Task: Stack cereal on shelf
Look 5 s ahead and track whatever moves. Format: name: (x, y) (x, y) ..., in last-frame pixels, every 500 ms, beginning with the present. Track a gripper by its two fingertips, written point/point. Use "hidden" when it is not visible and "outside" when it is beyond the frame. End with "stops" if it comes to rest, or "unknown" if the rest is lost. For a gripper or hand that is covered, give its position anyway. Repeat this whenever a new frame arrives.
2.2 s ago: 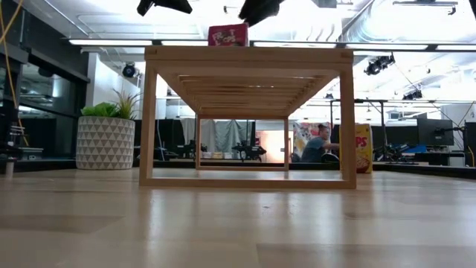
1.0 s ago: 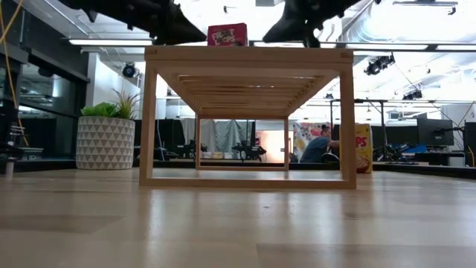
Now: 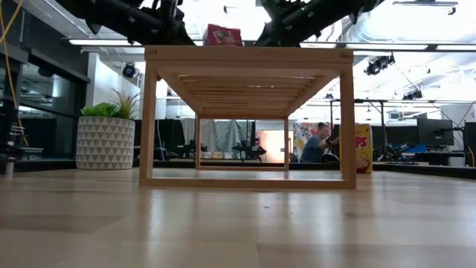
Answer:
red Froot Loops cereal box: (222, 49) hidden hidden hidden (232, 60) (235, 48) (237, 40) (237, 44) stops
robot's left gripper: (207, 59)/(207, 59) (212, 45)/(212, 45) (211, 48)/(211, 48) (211, 49)/(211, 49) (210, 50)/(210, 50) (209, 40)/(209, 40) (204, 26)/(204, 26) (201, 39)/(201, 39) (199, 43)/(199, 43) stops
robot's right gripper: (246, 58)/(246, 58) (240, 63)/(240, 63) (240, 55)/(240, 55) (241, 64)/(241, 64) (242, 64)/(242, 64) (245, 67)/(245, 67) (250, 76)/(250, 76) (250, 75)/(250, 75) (277, 54)/(277, 54) (270, 37)/(273, 55) (257, 41)/(257, 62)

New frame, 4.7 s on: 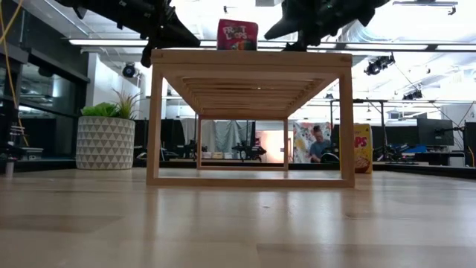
red Froot Loops cereal box: (237, 45) (237, 46) (237, 45) (237, 45) (237, 45) (237, 45) (237, 43) (236, 43) (227, 39) (217, 33) (215, 39)
robot's left gripper: (199, 44)/(199, 44) (199, 45)/(199, 45) (194, 32)/(194, 32) (191, 10)/(192, 8) (205, 21)/outside (214, 47)/(218, 28) (225, 62)/(229, 46) (227, 65)/(230, 55) (219, 55)/(222, 48) (207, 47)/(214, 36) (202, 28)/(214, 23)
robot's right gripper: (266, 38)/(267, 63) (249, 44)/(249, 64) (240, 44)/(241, 61) (240, 46)/(240, 57) (240, 45)/(240, 57) (240, 45)/(240, 57) (239, 43)/(239, 55) (240, 42)/(241, 56) (258, 34)/(258, 54) (274, 28)/(274, 48) (277, 34)/(277, 53)

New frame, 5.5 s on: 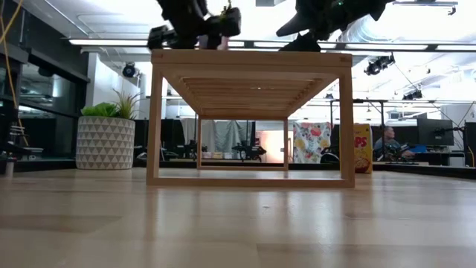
robot's left gripper: (204, 62)/(217, 59) (207, 69)/(220, 66) (207, 69)/(222, 67) (212, 76)/(227, 73) (207, 74)/(222, 72) (202, 72)/(223, 70) (206, 62)/(230, 59) (216, 36)/(238, 34) outside (156, 15)/(168, 13) (191, 59)/(191, 59)

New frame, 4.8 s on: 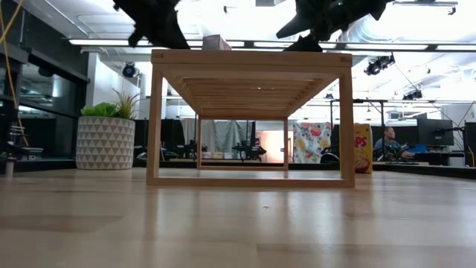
robot's left gripper: (189, 50)/(190, 50) (198, 64)/(198, 64) (202, 71)/(202, 71) (199, 71)/(199, 71) (179, 33)/(179, 33) (179, 32)/(179, 32) outside outside outside outside outside
robot's right gripper: (278, 37)/(279, 56) (279, 42)/(281, 59) (278, 43)/(282, 60) (276, 43)/(281, 60) (277, 48)/(284, 63) (297, 60)/(307, 69) (308, 69)/(317, 76) stops

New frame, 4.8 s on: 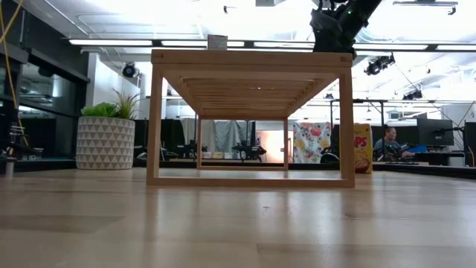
red Froot Loops cereal box: hidden hidden hidden hidden hidden hidden hidden hidden (251, 30) (257, 48) (257, 49)
robot's left gripper: outside outside outside outside outside outside outside outside (242, 27)/(253, 20) (250, 53)/(260, 48) (249, 52)/(259, 48)
robot's right gripper: (309, 69)/(317, 76) (309, 70)/(318, 76) (309, 70)/(318, 76) (309, 70)/(318, 76) (309, 70)/(318, 76) (309, 70)/(318, 76) (308, 70)/(317, 76) (306, 68)/(315, 75) (307, 51)/(313, 63) (309, 34)/(312, 51) (305, 29)/(308, 46)

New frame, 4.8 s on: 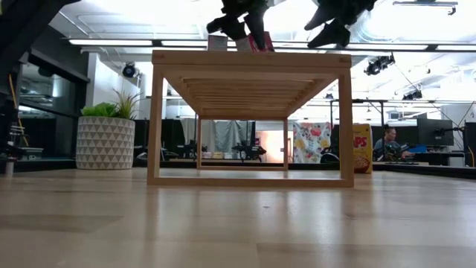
robot's left gripper: (249, 54)/(259, 49) (252, 46)/(266, 40) (254, 35)/(268, 27) outside outside outside outside outside outside outside outside
robot's right gripper: (306, 30)/(308, 47) (305, 29)/(308, 46) (304, 29)/(307, 46) (297, 32)/(300, 50) (291, 57)/(291, 62) (273, 76)/(273, 76) (260, 89)/(260, 89) (268, 81)/(268, 81) (258, 78)/(258, 78) (260, 84)/(260, 84) (256, 78)/(256, 78)

